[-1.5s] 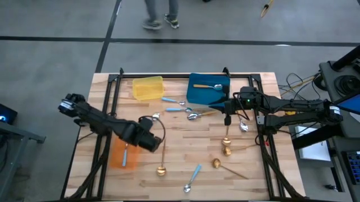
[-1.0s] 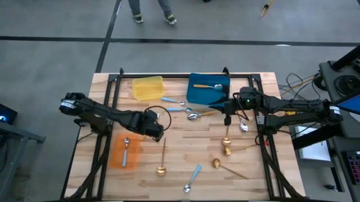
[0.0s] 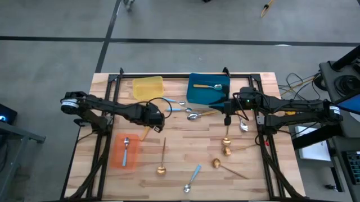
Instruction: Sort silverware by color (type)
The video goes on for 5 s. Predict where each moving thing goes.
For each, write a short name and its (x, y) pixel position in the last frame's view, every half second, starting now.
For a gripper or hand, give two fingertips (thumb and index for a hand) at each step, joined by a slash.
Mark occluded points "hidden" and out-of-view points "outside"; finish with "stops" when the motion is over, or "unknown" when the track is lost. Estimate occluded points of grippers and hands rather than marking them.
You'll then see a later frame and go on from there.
silver spoon with wooden handle: (149, 127) (149, 127) (149, 127) (149, 127) (149, 127) (149, 127) (150, 127) (150, 127) (154, 125) (177, 116) (187, 125)
robot's left gripper: (151, 118)/(153, 120) (151, 118)/(154, 119) (150, 117)/(155, 120) (151, 120)/(156, 123) (150, 121)/(155, 123) (150, 120)/(154, 122) (150, 120)/(154, 122) (153, 121)/(153, 121) (157, 119)/(157, 120) (179, 114)/(180, 114) (193, 123)/(193, 124)
robot's right gripper: (208, 106)/(208, 105) (208, 106)/(208, 105) (208, 106)/(208, 105) (208, 106)/(208, 105) (208, 106)/(208, 105) (208, 106)/(208, 105) (208, 106)/(208, 105) (208, 106)/(208, 105) (208, 106)/(208, 105) (208, 108)/(208, 107) (210, 118)/(210, 116)

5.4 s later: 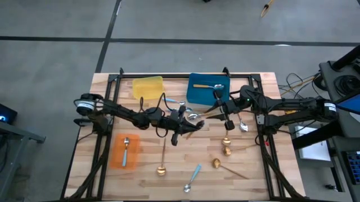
silver spoon with wooden handle: (195, 130) (197, 130) (204, 134) (205, 133) (204, 129) (205, 118) (205, 105) (205, 104) stops
robot's left gripper: (198, 128)/(198, 128) (199, 129)/(199, 129) (206, 133)/(206, 133) (206, 131)/(206, 131) (206, 127)/(205, 131) (201, 115)/(201, 120) (198, 104)/(200, 109) (199, 101)/(201, 108) (202, 103)/(204, 109) (207, 106)/(209, 112) (207, 108)/(207, 109)
robot's right gripper: (206, 118)/(204, 114) (206, 126)/(201, 118) (208, 134)/(201, 128) (205, 131)/(204, 131) (203, 128)/(203, 128) (200, 111)/(200, 111) (202, 97)/(202, 97) stops

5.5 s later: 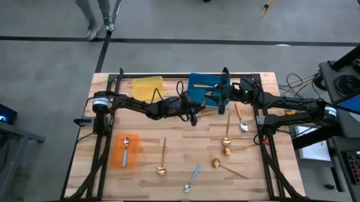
silver spoon with wooden handle: (204, 102) (197, 102) (191, 107) (188, 112) (188, 114) (188, 114) (190, 114) (194, 106) (201, 86) (203, 88) (205, 89)
human hand: outside (37, 3)/(34, 7) outside outside (3, 3)/(1, 10) (2, 22)/(0, 31) outside outside outside outside outside
robot's left gripper: (205, 106)/(205, 107) (196, 109)/(196, 110) (185, 116)/(185, 116) (182, 122)/(182, 123) (181, 124)/(181, 125) (181, 125)/(181, 125) (181, 124)/(181, 125) (175, 104)/(176, 110) (178, 99)/(178, 105) (175, 97)/(177, 103) (175, 93)/(176, 100)
robot's right gripper: (204, 94)/(204, 90) (204, 95)/(205, 87) (203, 103)/(203, 96) (193, 121)/(192, 115) (185, 119)/(183, 114) (184, 116)/(183, 114) (184, 115)/(184, 114) (193, 106)/(193, 105) (204, 88)/(204, 88) (208, 92)/(208, 91) (209, 92)/(209, 91)

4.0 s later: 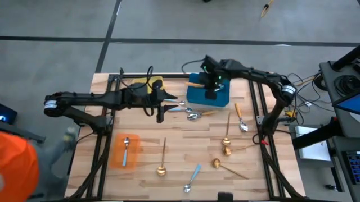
silver spoon with wooden handle: (201, 86) (203, 88) (205, 89) stops
robot's left gripper: (178, 99)/(178, 105) (175, 97)/(177, 103) (175, 93)/(176, 100) (175, 94)/(176, 100) (175, 94)/(176, 100) (175, 94)/(176, 100) (175, 94)/(176, 100) (175, 94)/(176, 100) (174, 100)/(175, 106) (176, 120)/(176, 125) (177, 133)/(177, 138)
robot's right gripper: (204, 88)/(204, 88) (208, 92)/(208, 91) (209, 92)/(209, 91) (208, 92)/(208, 91) (207, 93)/(207, 92) (207, 92)/(207, 92) (207, 92)/(207, 92) (208, 92)/(208, 91) (204, 88)/(205, 87) (201, 98)/(201, 96) (201, 114)/(201, 112)

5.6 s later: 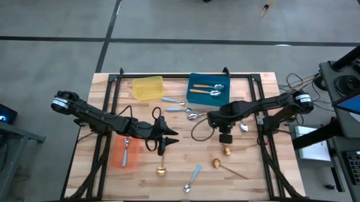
gold spoon: (227, 130) (227, 130) (227, 130) (227, 130) (227, 130) (224, 128) (210, 120) (197, 111) (177, 96) (170, 84) hidden
human hand: outside outside outside outside outside outside outside outside outside (16, 187)/(24, 191) (39, 113)/(44, 117)
robot's left gripper: (178, 135)/(179, 140) (179, 134)/(180, 140) (180, 134)/(181, 139) (181, 134)/(181, 139) (181, 132)/(181, 138) (182, 130)/(182, 136) (182, 128)/(182, 134) (177, 122)/(177, 129) (161, 107)/(163, 114) (148, 93)/(151, 100) (142, 91)/(146, 96)
robot's right gripper: (222, 131)/(222, 130) (232, 132)/(231, 130) (228, 134)/(224, 130) (228, 134)/(224, 132) (226, 134)/(226, 134) (219, 132)/(219, 132) (204, 127)/(204, 127) (187, 112)/(187, 112) (170, 93)/(170, 93) (160, 81)/(160, 81) (164, 73)/(164, 73)

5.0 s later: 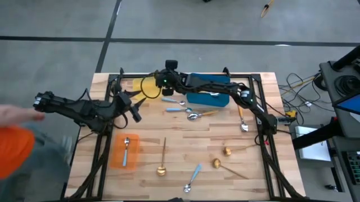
gold spoon: hidden (177, 76) (179, 78) (179, 82) (178, 85) (179, 87) (179, 88) (169, 82) (158, 80) (155, 82) (154, 85)
human hand: (39, 113)/(44, 117) (62, 78)/(68, 78) (78, 27)/(83, 29) outside outside outside outside outside outside outside outside
robot's left gripper: (142, 91)/(146, 96) (149, 88)/(154, 94) (160, 87)/(164, 94) (165, 84)/(170, 91) (166, 86)/(168, 89) (166, 86)/(166, 87) (166, 86)/(166, 86) (156, 78)/(157, 79) (149, 76)/(149, 76) (146, 79)/(146, 79) (145, 81)/(145, 81)
robot's right gripper: (164, 73)/(164, 73) (176, 75)/(176, 75) (177, 80)/(177, 80) (176, 82)/(176, 82) (175, 85)/(175, 85) (174, 87)/(174, 86) (174, 89)/(174, 84) (181, 86)/(182, 80) (186, 99)/(187, 94) (190, 102)/(190, 98) (197, 105)/(197, 102)

